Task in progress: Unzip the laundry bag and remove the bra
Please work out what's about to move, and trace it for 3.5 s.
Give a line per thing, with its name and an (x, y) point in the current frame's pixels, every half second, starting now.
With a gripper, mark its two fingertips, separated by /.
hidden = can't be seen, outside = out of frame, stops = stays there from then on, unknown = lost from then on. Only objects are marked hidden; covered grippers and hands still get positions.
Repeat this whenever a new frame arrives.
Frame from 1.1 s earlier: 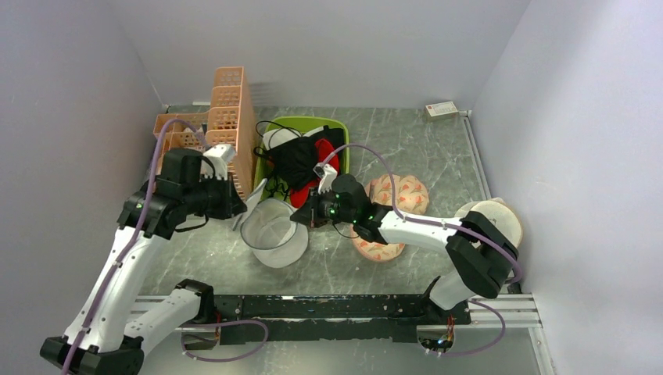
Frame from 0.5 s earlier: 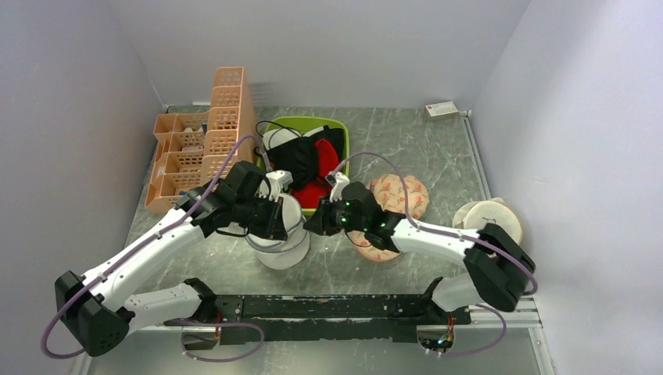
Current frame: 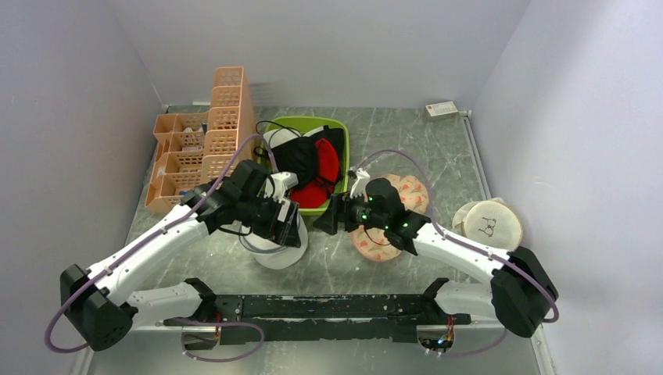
white mesh laundry bag: (277, 236) (275, 235) (249, 239) (238, 240) stops
robot's left gripper: (281, 236)/(300, 245) (265, 206)/(289, 217) (252, 207)/(276, 217) (255, 206)/(279, 215) (268, 207)/(291, 216) (288, 222)/(308, 228) (285, 206)/(308, 213) (187, 122)/(219, 136)
robot's right gripper: (313, 224)/(331, 218) (278, 244)/(292, 240) (228, 256)/(237, 251) (248, 255)/(265, 244) (314, 233)/(338, 222) (364, 213)/(391, 214) (362, 208)/(388, 204) (448, 163)/(484, 158)

